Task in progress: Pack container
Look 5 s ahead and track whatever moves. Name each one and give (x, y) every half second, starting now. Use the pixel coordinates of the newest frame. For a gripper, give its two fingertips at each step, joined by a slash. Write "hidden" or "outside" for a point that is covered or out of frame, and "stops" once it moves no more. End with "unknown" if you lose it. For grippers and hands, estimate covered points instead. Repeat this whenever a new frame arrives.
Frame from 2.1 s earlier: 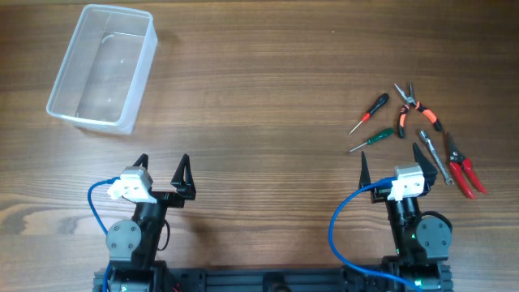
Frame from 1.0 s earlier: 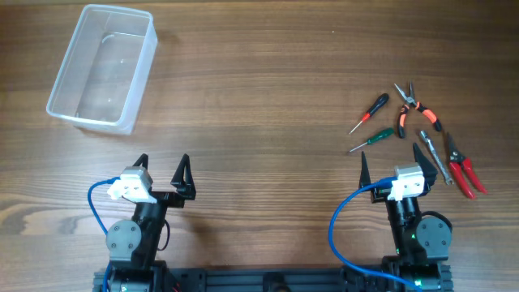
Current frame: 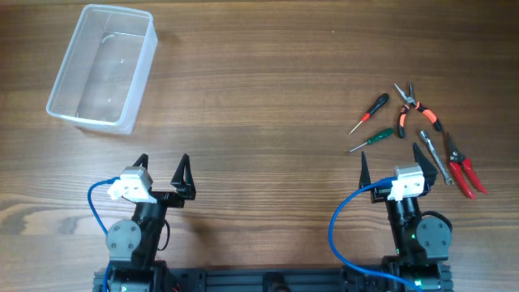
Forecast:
clear plastic container: (103, 69) (103, 69) (103, 69) (103, 69) (103, 69) (103, 69) (103, 69) (103, 69) (104, 68) (105, 66) (217, 51)
robot's left gripper: (147, 155)/(185, 156) (147, 155)/(185, 156) (129, 144)/(169, 133) (98, 126)/(139, 102) (60, 128)/(78, 85) (85, 135)/(97, 98) (86, 142)/(97, 107) (87, 131)/(91, 116) (89, 125)/(90, 122) (93, 120)/(93, 119) (155, 77)/(156, 77)
robot's right gripper: (363, 152)/(410, 144) (364, 152)/(410, 144) (349, 145)/(389, 135) (333, 123)/(368, 122) (344, 102)/(383, 103) (346, 112)/(384, 114) (346, 114)/(384, 115) (346, 115)/(384, 117) (346, 115)/(384, 117) (346, 113)/(384, 115) (369, 77)/(414, 83)

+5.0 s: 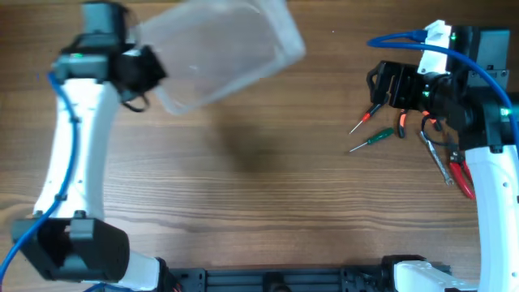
clear plastic container: (217, 51) (268, 89) (264, 97) stops
robot's left gripper: (155, 77)/(156, 77) (203, 96)/(204, 96) (181, 99)/(219, 96) (158, 66)/(203, 60) (92, 76)/(139, 57) (93, 78)/(139, 59) (93, 80)/(139, 61) stops
robot's right gripper: (369, 77)/(414, 83) (369, 85)/(414, 91) (369, 87)/(414, 93) (405, 88)/(454, 105) (428, 99)/(463, 134) (379, 119)/(399, 153) (377, 116)/(389, 152) (371, 122)/(383, 155) (371, 128)/(380, 154) (376, 140)/(377, 143) (376, 139)/(378, 142)

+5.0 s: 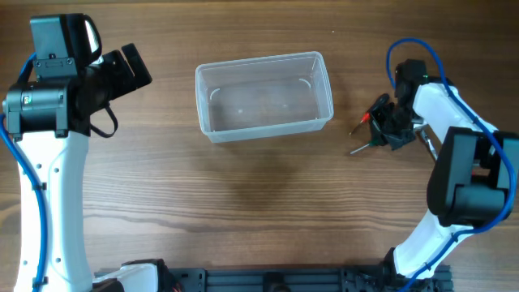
green screwdriver: (374, 143) hidden hidden (279, 104) (279, 106) (279, 111) (277, 121) hidden hidden (283, 112) (283, 112)
robot's left gripper: (94, 83)/(140, 64) (94, 83)/(140, 64) (93, 87)/(139, 68) (86, 89)/(131, 68) stops
robot's right gripper: (376, 139)/(378, 142) (374, 61)/(378, 62) (284, 63)/(285, 58) (273, 102)/(273, 99) (274, 107)/(274, 103) (273, 116)/(273, 112) (273, 121)/(274, 112) (277, 131)/(279, 120) (270, 124)/(277, 107) (332, 28)/(378, 40) (380, 39)/(406, 71)

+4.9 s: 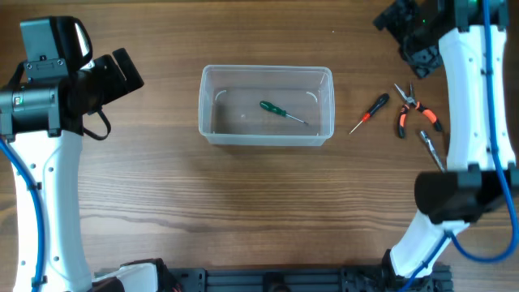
black and red screwdriver: (370, 113) (370, 113) (369, 113) (368, 112) (366, 111) (369, 100) hidden (269, 125) (260, 126) stops
robot's right gripper: (383, 31)/(410, 64) (360, 71)/(383, 97) (366, 83)/(389, 109) (361, 95)/(382, 117) (366, 105)/(373, 112) (368, 108)/(371, 110) (300, 40)/(304, 36) (260, 113)/(260, 109) (262, 129)/(268, 114) (387, 42)/(420, 41) (390, 103)/(419, 108)

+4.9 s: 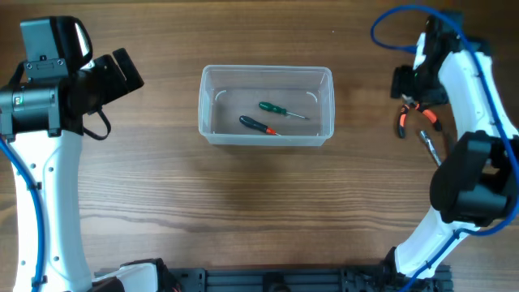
orange and black needle-nose pliers: (417, 110) (417, 110) (410, 108) (409, 105) (329, 37) (261, 101) (263, 108) stops
robot's right gripper: (395, 96)/(424, 100) (384, 116)/(412, 121) (390, 114)/(401, 117) (394, 114)/(396, 115) (320, 61)/(323, 59) (264, 116)/(266, 114) (267, 127)/(279, 113) (367, 40)/(418, 32) (431, 93)/(483, 101) (390, 153)/(429, 145) (401, 157)/(435, 145)

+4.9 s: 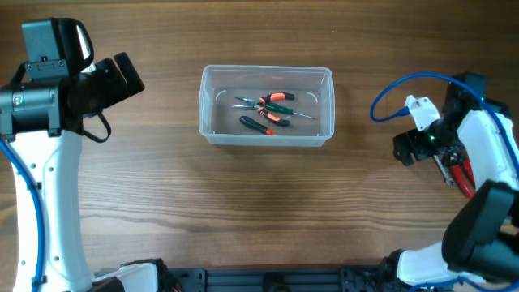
silver wrench: (435, 157) (435, 157) (435, 157) (435, 157) (431, 160) (395, 107) (355, 98) (313, 118) (272, 139) hidden hidden
robot's right gripper: (397, 156)/(430, 144) (415, 160)/(449, 149) (410, 161)/(440, 151) (420, 155)/(432, 150) (425, 152)/(426, 152) (412, 105)/(413, 104) (296, 88)/(297, 86) (263, 126)/(263, 125) (264, 129)/(268, 98) (414, 88)/(459, 68) (493, 94)/outside

